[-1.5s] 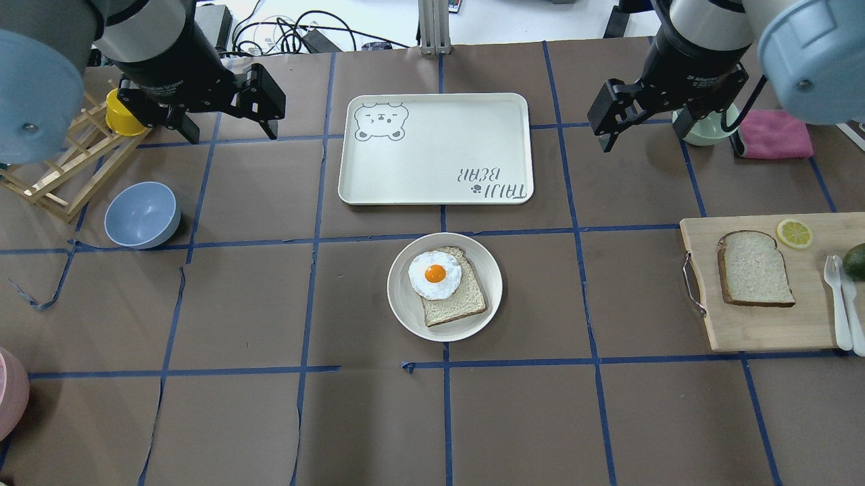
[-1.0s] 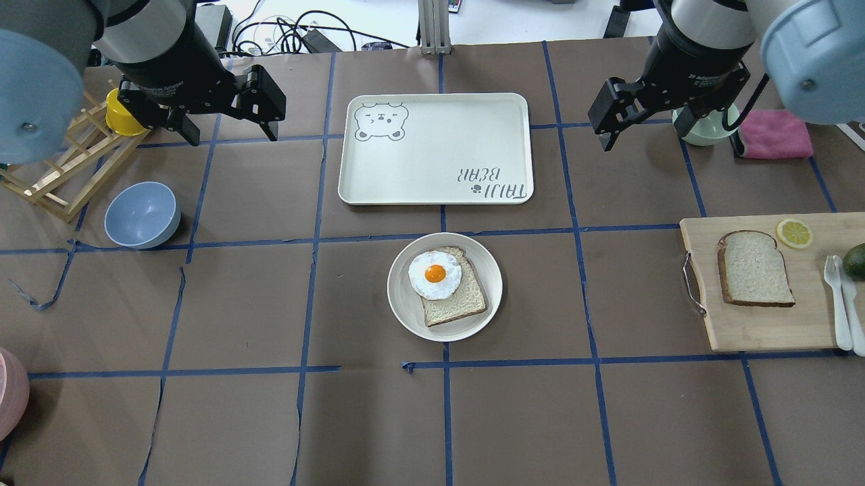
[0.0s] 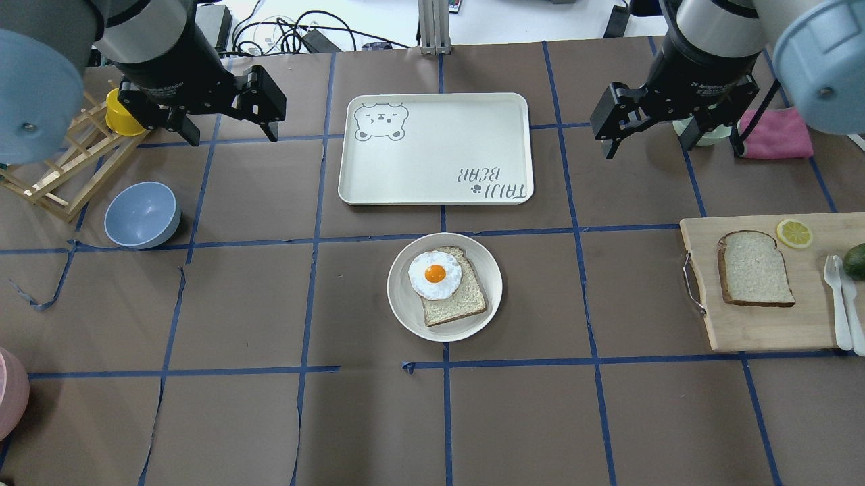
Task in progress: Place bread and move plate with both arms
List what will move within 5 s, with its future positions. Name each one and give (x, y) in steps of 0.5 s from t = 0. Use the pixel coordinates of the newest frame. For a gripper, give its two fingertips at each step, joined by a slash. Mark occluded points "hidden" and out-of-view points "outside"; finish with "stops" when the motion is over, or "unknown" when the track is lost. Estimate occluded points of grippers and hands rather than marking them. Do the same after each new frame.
robot's right gripper: (609, 156)/(682, 150) (610, 164)/(684, 160) (612, 165)/(686, 160) (613, 166)/(686, 161) (612, 170)/(685, 166) (610, 171)/(682, 167) (617, 182)/(686, 179) (664, 205)/(728, 209) (707, 219)/(757, 222) (716, 229)/(754, 231) (712, 235)/(747, 237)

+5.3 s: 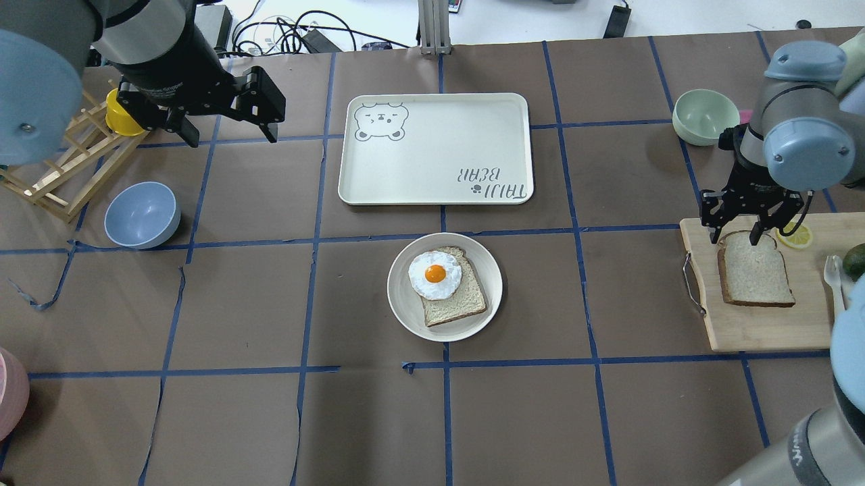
plain bread slice: (754, 269) (754, 269) (754, 269) (760, 269) (760, 266) (756, 261) (749, 257) (727, 251) (705, 246) (654, 248) (554, 258)
robot's right gripper: (714, 240)/(751, 242) (712, 245)/(749, 247) (710, 248)/(745, 250) (725, 251)/(736, 252) (733, 252)/(736, 252) (741, 248)/(742, 248) (742, 230)/(743, 230) (731, 224)/(731, 224) (714, 223)/(714, 223) (656, 228)/(657, 229) (554, 236)/(554, 236)

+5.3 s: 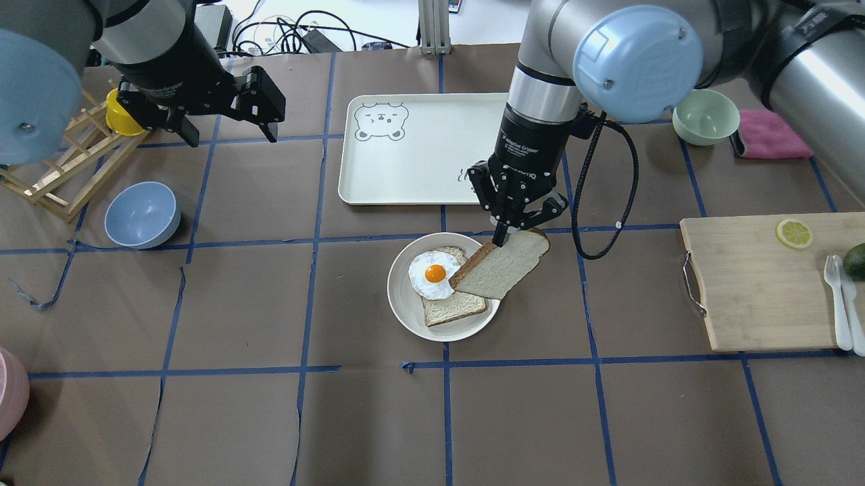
plain bread slice: (500, 265) (470, 284) (460, 286) (452, 280) (444, 275) stops
robot's right gripper: (502, 244)/(502, 244) (465, 263)/(465, 263) (449, 262)/(449, 262) (436, 258)/(437, 258) (430, 245)/(431, 245) (427, 236)/(427, 237) (428, 238)/(429, 238) (427, 230)/(441, 242) (450, 190)/(484, 213) (503, 164)/(558, 186) (552, 172)/(620, 175)

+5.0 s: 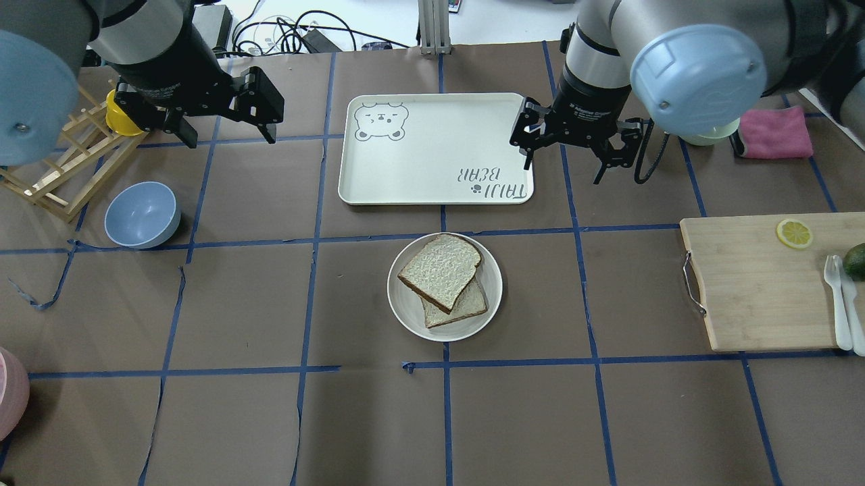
plain bread slice: (441, 271) (441, 271) (441, 271) (441, 271) (444, 272) (449, 273) (443, 267) (438, 261) (433, 246) (429, 215) (426, 172)
round white plate: (445, 286) (445, 286) (445, 286) (445, 286) (445, 286) (445, 286) (439, 281) (434, 275) (431, 260) (428, 230) (425, 185)
bread slice with fried egg: (449, 286) (449, 286) (449, 286) (449, 286) (449, 286) (449, 286) (443, 281) (438, 275) (435, 260) (432, 232) (429, 189)
robot's left gripper: (193, 141)/(267, 137) (223, 171)/(291, 166) (274, 215)/(330, 208) (316, 272)/(365, 264) (347, 297)/(395, 288) (358, 300)/(397, 291) (375, 295)/(383, 294) (376, 280)/(379, 279) (373, 266)/(376, 265) (367, 235)/(369, 235) (366, 169)/(368, 168)
robot's right gripper: (552, 172)/(620, 175) (580, 161)/(652, 157) (589, 153)/(663, 149) (605, 149)/(679, 146) (592, 147)/(665, 148) (594, 150)/(668, 147) (597, 148)/(671, 145) (598, 145)/(672, 141) (597, 144)/(671, 140) (598, 143)/(672, 140) (614, 140)/(688, 140)

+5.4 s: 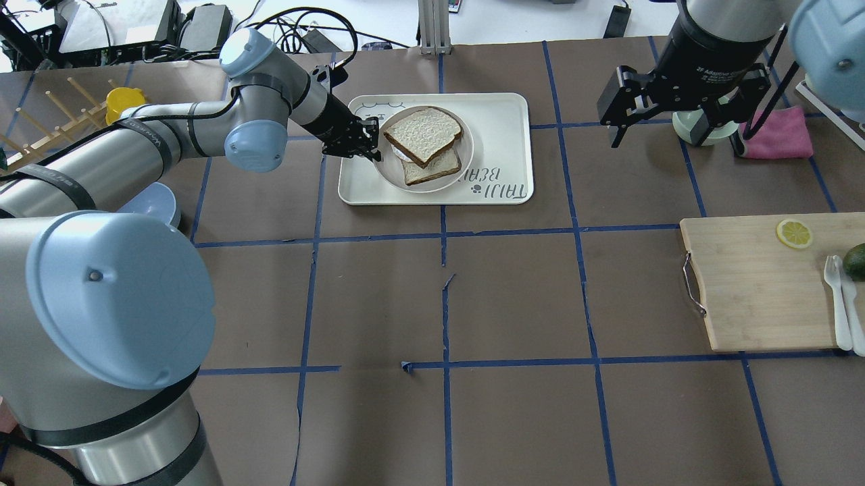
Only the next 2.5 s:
robot's left gripper: (371, 156)/(373, 155) (375, 160)/(377, 159) (352, 155)/(379, 142) (302, 152)/(353, 132) (244, 166)/(310, 147) (203, 182)/(275, 171)

